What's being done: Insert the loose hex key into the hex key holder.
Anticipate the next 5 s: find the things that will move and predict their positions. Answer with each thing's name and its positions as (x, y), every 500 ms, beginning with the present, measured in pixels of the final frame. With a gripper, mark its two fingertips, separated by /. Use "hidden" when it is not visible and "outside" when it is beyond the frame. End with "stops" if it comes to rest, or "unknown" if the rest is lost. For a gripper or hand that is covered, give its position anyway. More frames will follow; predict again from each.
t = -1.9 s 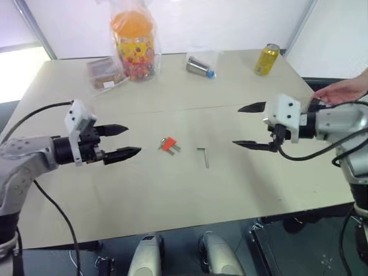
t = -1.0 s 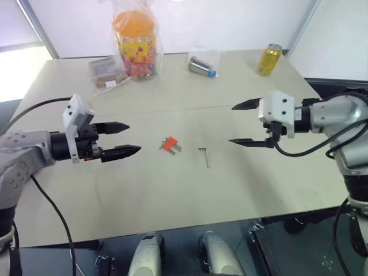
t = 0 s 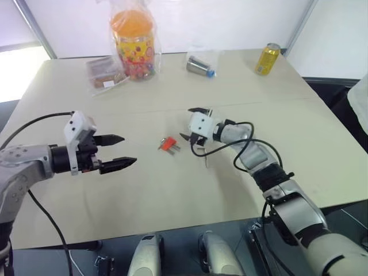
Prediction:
orange hex key holder with keys: (169, 145) (164, 146) (157, 149) (155, 150) (153, 150) (152, 146) (167, 110) (168, 102) (168, 103) (168, 103) (165, 103)
left gripper: (125, 139)/(137, 159) (123, 141)/(136, 162) (120, 140)/(134, 161) (119, 140)/(133, 161) (119, 139)/(133, 160) (119, 140)/(134, 160) (137, 108)/(152, 128) (157, 91)/(168, 111) (162, 92)/(172, 107) (165, 96)/(172, 103) (163, 96)/(169, 101)
right gripper: (187, 110)/(179, 133) (179, 120)/(173, 144) (166, 130)/(160, 153) (164, 132)/(158, 155) (162, 135)/(155, 158) (160, 140)/(157, 150) (174, 102)/(174, 114) (175, 93)/(176, 106) (173, 93)/(176, 107) (173, 93)/(175, 107) (182, 105)/(181, 121)

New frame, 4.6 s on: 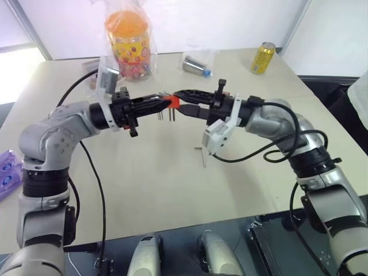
orange hex key holder with keys: (168, 103) (164, 102) (159, 101) (156, 101) (154, 102) (155, 101) (169, 98) (174, 103) stops
silver L-shaped hex key: (202, 156) (202, 156) (202, 156) (202, 156) (201, 149) (198, 131) (189, 71) (185, 70) (187, 75) (187, 78) (187, 81)
left gripper: (165, 97)/(172, 102) (162, 96)/(168, 101) (159, 96)/(164, 100) (157, 96)/(162, 100) (155, 97)/(161, 101) (156, 97)/(161, 100) (168, 93)/(174, 97) (174, 98)/(179, 102) stops
right gripper: (173, 93)/(175, 108) (185, 108)/(182, 124) (196, 123)/(189, 141) (201, 136)/(194, 152) (199, 138)/(195, 145) (198, 120)/(198, 122) (189, 54)/(186, 58) (183, 52)/(180, 57) (185, 56)/(182, 60) (185, 58)/(182, 63) (185, 61)/(182, 67)

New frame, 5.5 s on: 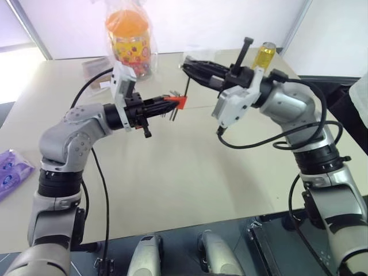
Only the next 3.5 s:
orange hex key holder with keys: (174, 103) (174, 103) (177, 105) (186, 112) (200, 125) (204, 143) (200, 145) (200, 145)
silver L-shaped hex key: (187, 81) (188, 80) (190, 86) (194, 105) (205, 128) (209, 144) (206, 147) (206, 147)
left gripper: (174, 99)/(179, 103) (174, 99)/(180, 102) (177, 100)/(182, 104) (185, 108)/(191, 111) (198, 121)/(204, 123) (204, 138)/(208, 140) (190, 131)/(198, 129) (168, 116)/(181, 133)
right gripper: (185, 62)/(182, 67) (185, 62)/(182, 67) (193, 66)/(188, 74) (231, 78)/(216, 98) (268, 93)/(244, 120) (271, 102)/(248, 129) (269, 101)/(246, 129) (259, 132)/(249, 161)

